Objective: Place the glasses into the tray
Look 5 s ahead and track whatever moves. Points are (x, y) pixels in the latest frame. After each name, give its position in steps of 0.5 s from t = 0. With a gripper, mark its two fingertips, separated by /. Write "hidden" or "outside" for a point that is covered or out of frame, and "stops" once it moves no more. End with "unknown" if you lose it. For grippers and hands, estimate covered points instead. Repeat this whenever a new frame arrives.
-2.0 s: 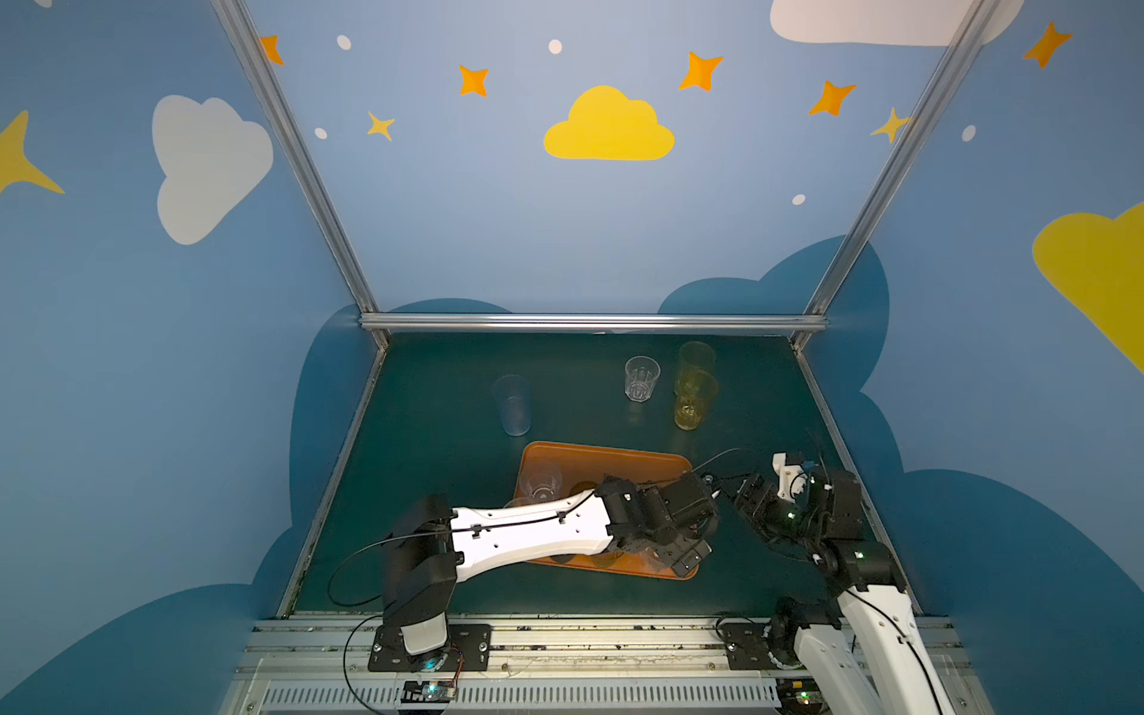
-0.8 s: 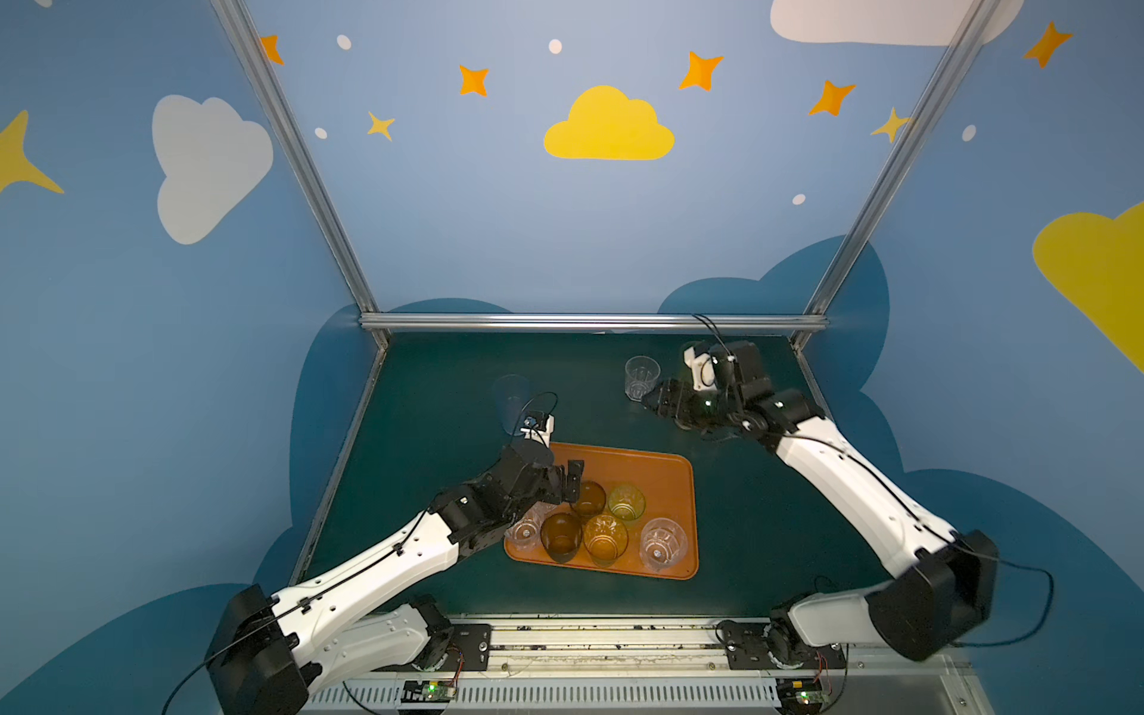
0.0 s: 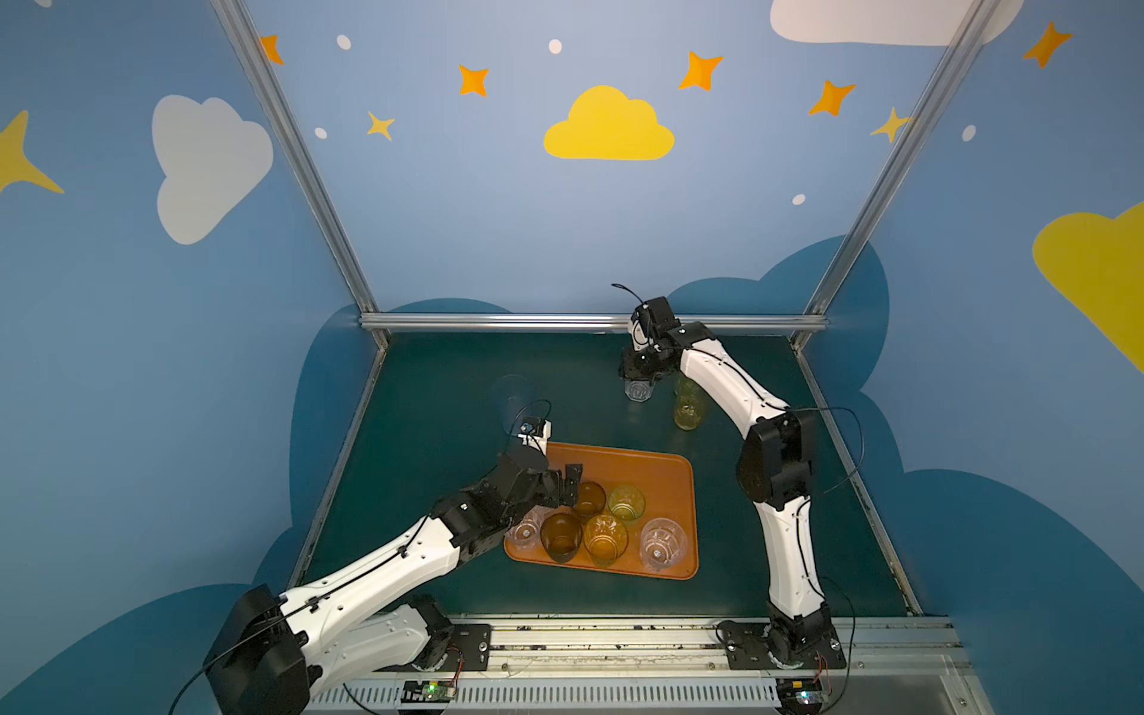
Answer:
clear faceted glass: (640, 379) (640, 379) (640, 379) (640, 379) (640, 379) (639, 377) (637, 373) (635, 369) (653, 390) (675, 426) (683, 477)
robot's right gripper: (618, 371)/(632, 371) (619, 369)/(629, 368) (620, 372)/(629, 370) (623, 373)/(626, 372) (624, 372)/(624, 372) (622, 371)/(622, 371) (614, 362)/(614, 362) (623, 352)/(623, 352) (641, 371)/(641, 371) (666, 410)/(666, 410) (672, 459)/(673, 459)

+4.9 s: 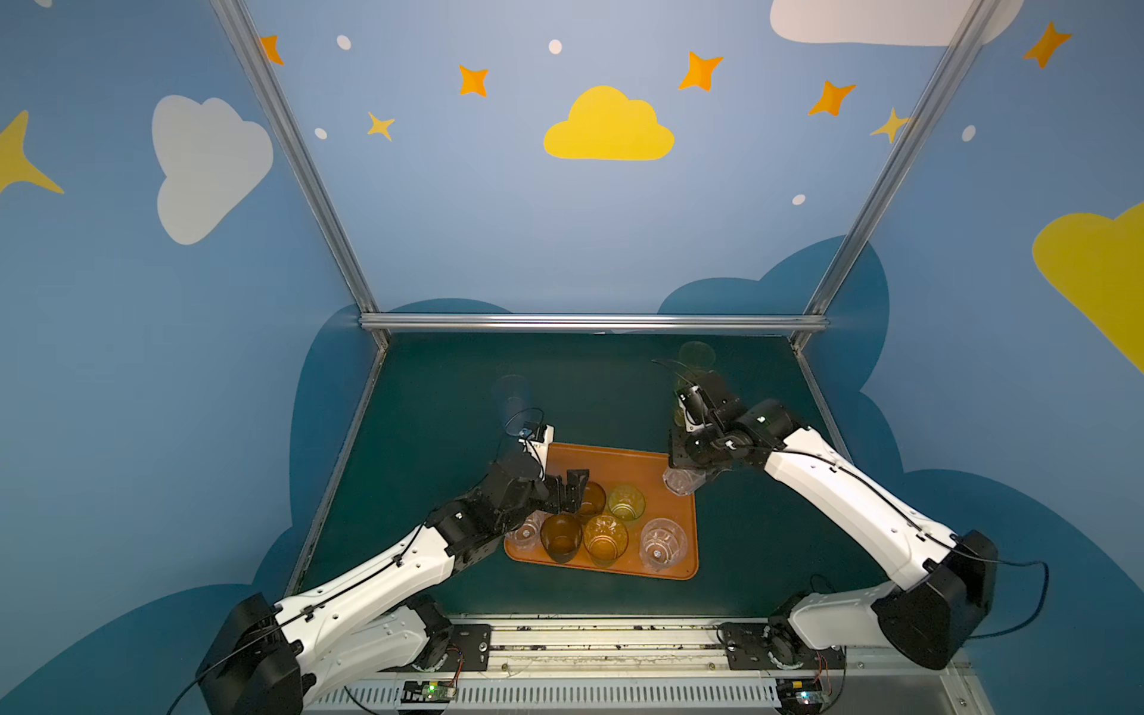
clear faceted glass: (685, 474) (672, 497) stops
robot's left gripper: (545, 460)/(587, 473) (547, 462)/(588, 476) (546, 461)/(587, 475) (543, 460)/(585, 473) (541, 460)/(583, 472) (528, 452)/(572, 461) (536, 415)/(584, 419) (485, 380)/(535, 373) (446, 377)/(486, 360) (477, 379)/(495, 371) (489, 385)/(497, 381)
robot's right gripper: (675, 454)/(675, 454) (662, 478)/(662, 478) (657, 487)/(657, 487) (654, 489)/(656, 489) (647, 487)/(665, 488) (653, 465)/(693, 471) (655, 449)/(692, 454) (659, 450)/(694, 453) stops

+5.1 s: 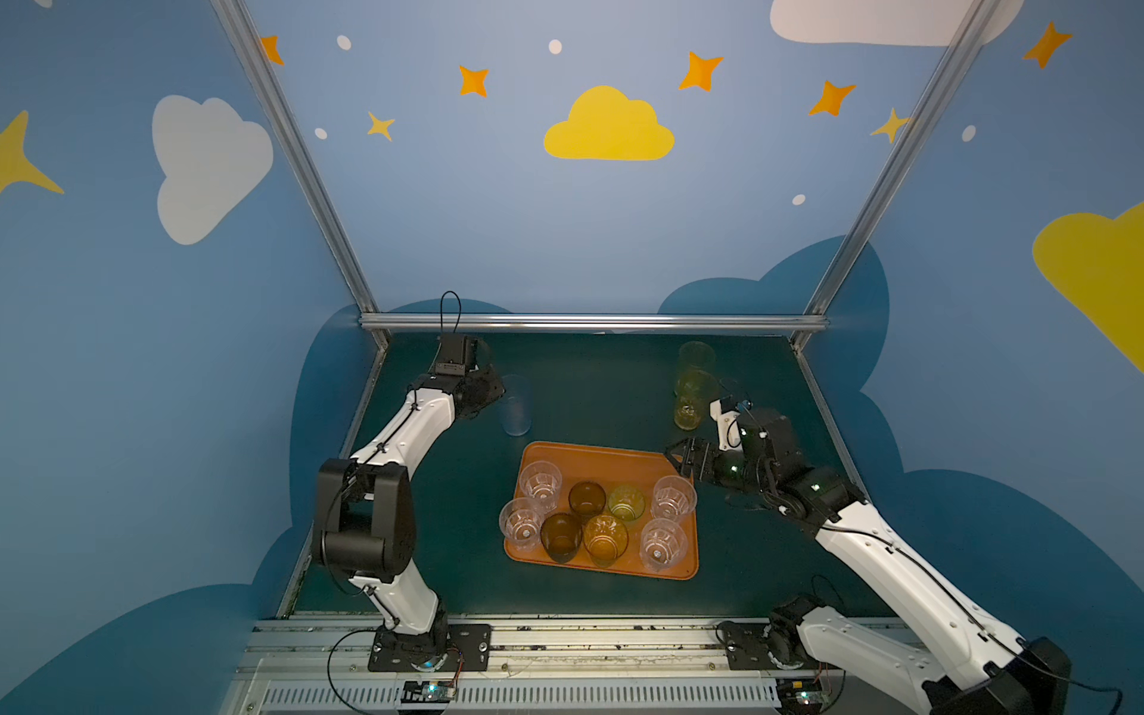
tall frosted blue glass: (513, 406) (513, 406) (520, 400) (520, 400) (521, 399) (527, 399) (543, 404) (561, 416) (571, 428) (571, 436) (569, 443)
robot's left gripper: (490, 388)/(498, 384) (492, 392)/(497, 390) (492, 393)/(493, 393) (492, 397)/(492, 397) (493, 398)/(493, 398) (499, 395)/(499, 395) (516, 399)/(516, 399) (535, 410)/(535, 410) (544, 421)/(545, 421) (549, 428)/(549, 428) (549, 435)/(549, 435)

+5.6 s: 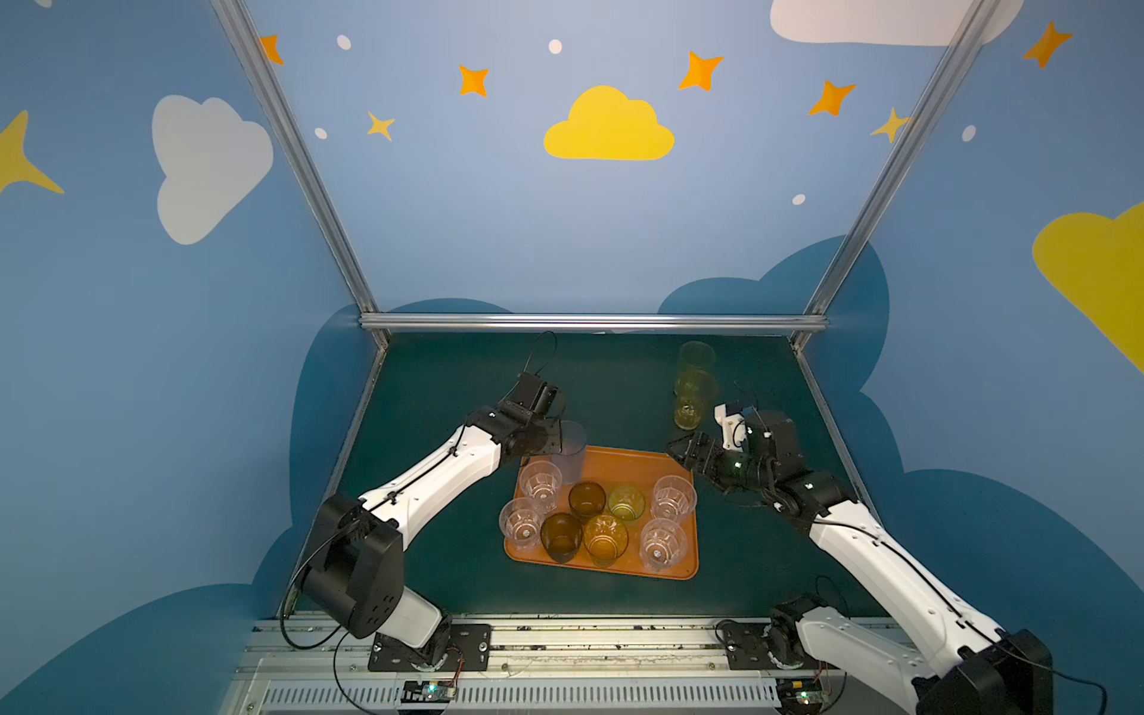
robot's left gripper: (546, 435)/(552, 435) (536, 426)/(564, 426) (520, 425)/(564, 423) (523, 435)/(566, 433) (533, 443)/(572, 444) (541, 441)/(578, 445) stops
robot's right gripper: (667, 446)/(690, 461) (667, 446)/(691, 461) (668, 447)/(692, 463) (682, 427)/(709, 444) (712, 391)/(741, 412) (710, 386)/(726, 398) (711, 392)/(719, 398) (710, 393)/(715, 397) (708, 395)/(711, 397) (705, 401)/(705, 401) (699, 407)/(699, 407)

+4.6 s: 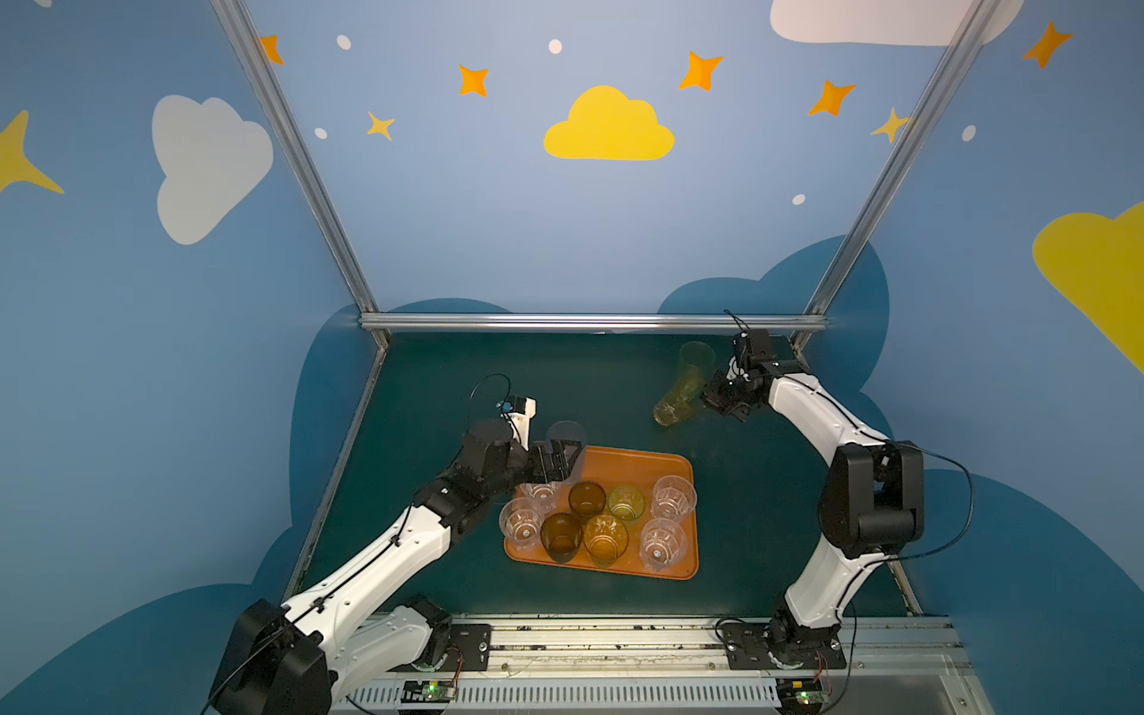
tall yellow glass: (679, 400) (668, 405) (657, 410) (639, 420) (623, 432) (620, 444) stops
robot's right gripper: (704, 402)/(704, 402) (696, 407)/(696, 407) (684, 407)/(684, 407) (667, 418)/(667, 418) (643, 425)/(643, 425) (641, 435)/(641, 435) (638, 439)/(639, 439) (626, 440)/(644, 440) (626, 424)/(661, 425) (666, 374)/(700, 383) (706, 343)/(731, 358)

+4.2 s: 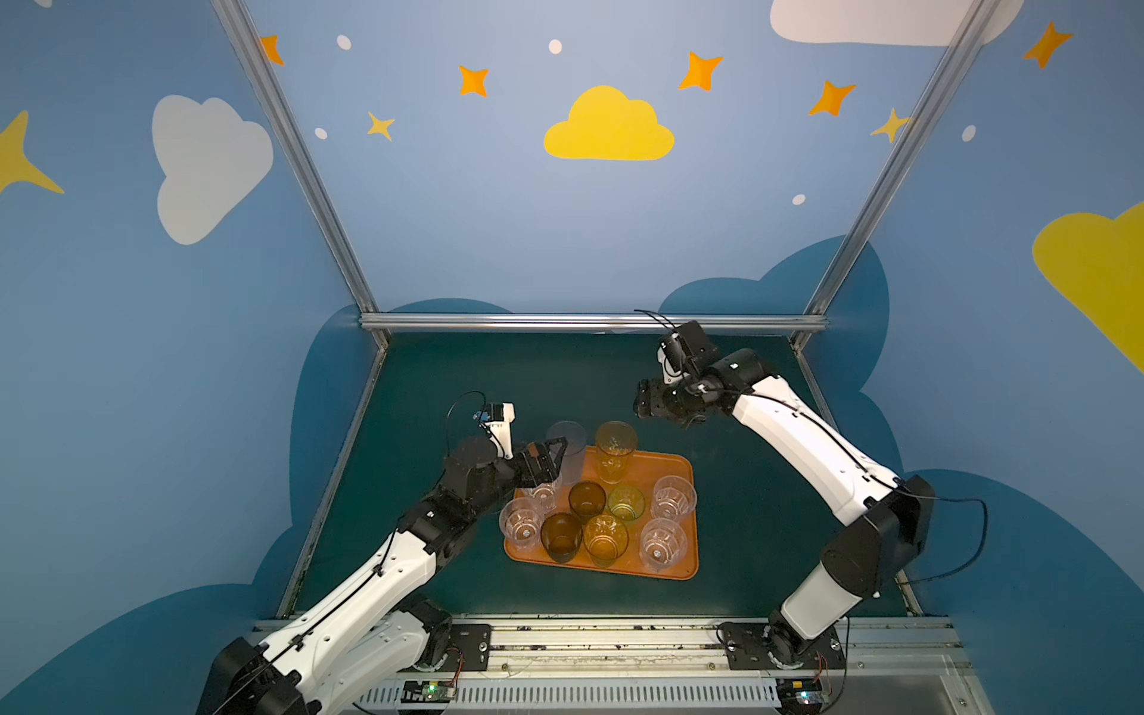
tall green glass: hidden hidden hidden (692, 370) (692, 370) (682, 371) (668, 385) (672, 396) (667, 432) (662, 444) (659, 450)
robot's right gripper: (636, 406)/(672, 409) (692, 354)/(723, 368) (710, 346)/(727, 357) (702, 354)/(713, 362) (707, 360)/(711, 363) (704, 367)/(704, 367) (697, 382)/(697, 382) (700, 387)/(700, 387) (694, 424)/(694, 424) (685, 441)/(685, 441) (679, 447)/(679, 447)

